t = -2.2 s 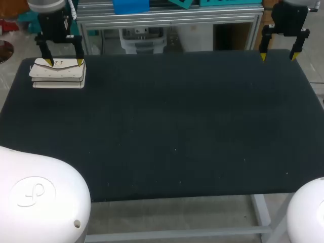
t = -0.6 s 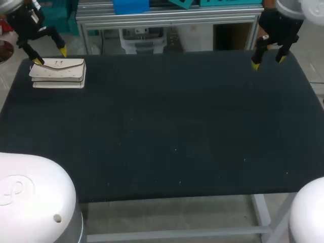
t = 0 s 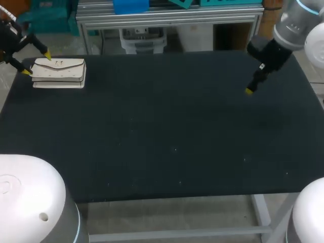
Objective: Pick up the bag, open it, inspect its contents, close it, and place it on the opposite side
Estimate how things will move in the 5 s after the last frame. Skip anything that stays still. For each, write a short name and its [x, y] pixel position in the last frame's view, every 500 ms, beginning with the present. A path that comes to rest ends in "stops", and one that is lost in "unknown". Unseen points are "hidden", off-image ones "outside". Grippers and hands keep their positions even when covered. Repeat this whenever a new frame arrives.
white handbag: [58, 73] [58, 73] [58, 73] [62, 75] [66, 77] [71, 79] [87, 88] [86, 90] [86, 90] [89, 90] [92, 91]
robot's left gripper: [38, 64] [36, 67] [35, 69] [33, 72] [33, 70] [45, 78] [60, 84] [56, 84] [61, 86] [63, 86] [67, 86]
robot's right gripper: [256, 83] [248, 94] [235, 106] [234, 108] [234, 108] stops

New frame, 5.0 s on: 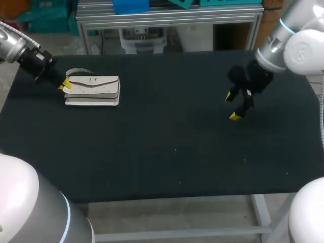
white handbag: [92, 91] [112, 100] [132, 109] [146, 111] [158, 111] [164, 111] [162, 114] [162, 116] stops
robot's left gripper: [67, 86] [88, 92] [106, 103] [122, 108] [133, 111] [141, 112] [136, 114] [136, 118] [120, 111] [107, 95] [108, 91]
robot's right gripper: [232, 107] [225, 112] [222, 112] [222, 112] [222, 112] [222, 112] [222, 112] [222, 112] [220, 107] [212, 107] [204, 111]

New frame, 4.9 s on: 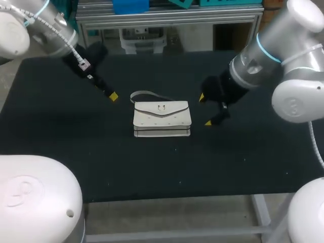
robot's left gripper: [108, 91] [108, 93] [114, 98] [123, 103] [122, 104] [121, 106] [122, 109] [123, 111] [127, 114] [131, 114] [133, 114]
robot's right gripper: [206, 110] [198, 111] [194, 114] [184, 121] [184, 119] [181, 119] [179, 119] [177, 121] [181, 121] stops

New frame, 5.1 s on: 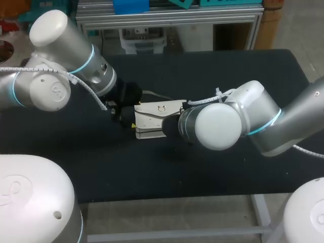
robot's left gripper: [135, 113] [133, 115] [138, 116] [145, 117] [147, 113] [147, 105] [141, 94] [144, 100] [147, 96] [149, 94] [150, 93]

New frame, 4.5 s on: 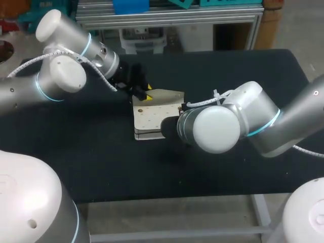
white handbag: [161, 115] [161, 113] [159, 110] [158, 105] [157, 103] [159, 102] [163, 99] [165, 98] stops
robot's left gripper: [149, 94] [150, 93] [147, 89] [145, 82] [143, 78] [144, 76] [148, 73] [152, 73] [152, 69] [151, 69] [153, 72]
robot's right gripper: [181, 123] [181, 123] [180, 118] [186, 107] [190, 100] [189, 96] [187, 85] [180, 81] [177, 87] [176, 96] [176, 87]

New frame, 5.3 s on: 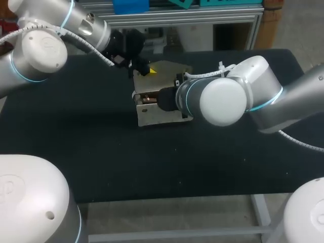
white handbag: [164, 94] [161, 94] [161, 94] [161, 95] [162, 95] [162, 95] [162, 98] [162, 103] [162, 101] [162, 103] [161, 107]
robot's left gripper: [152, 70] [152, 72] [152, 73] [151, 73] [151, 72] [152, 73] [152, 72] [152, 73] [151, 74] [151, 80] [151, 84]
robot's right gripper: [175, 93] [176, 96] [174, 95] [174, 94] [174, 94] [175, 93] [174, 88] [178, 87] [187, 104] [189, 116] [188, 127]

